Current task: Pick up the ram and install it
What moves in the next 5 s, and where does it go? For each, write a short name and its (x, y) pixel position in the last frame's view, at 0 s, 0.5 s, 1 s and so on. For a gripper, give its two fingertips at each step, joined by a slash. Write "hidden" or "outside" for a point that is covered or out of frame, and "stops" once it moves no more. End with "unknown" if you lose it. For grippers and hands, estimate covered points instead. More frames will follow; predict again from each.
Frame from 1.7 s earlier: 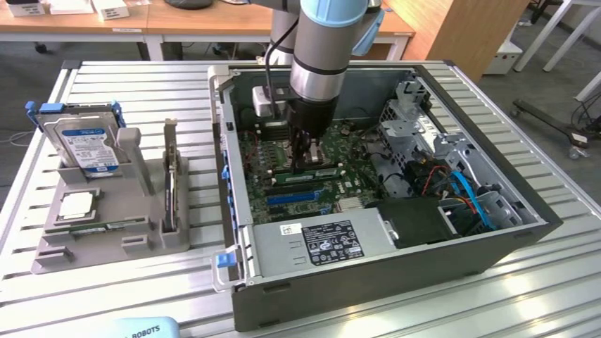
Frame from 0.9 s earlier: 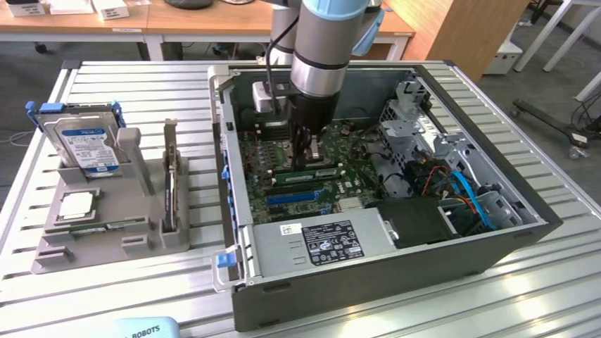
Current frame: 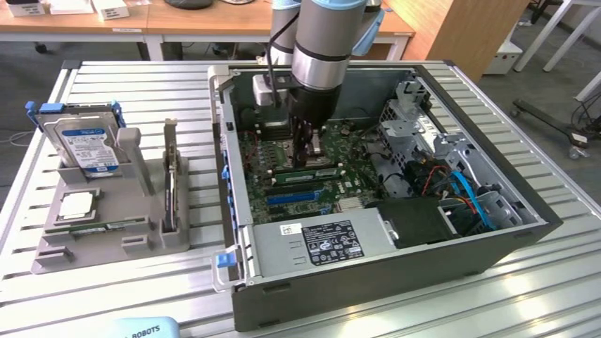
gripper: (298, 166)/(298, 166) (299, 162)/(299, 162) (299, 159)/(299, 159) (299, 159)/(299, 159) (301, 159)/(301, 159) (308, 158)/(308, 158) (314, 157)/(314, 157) stops

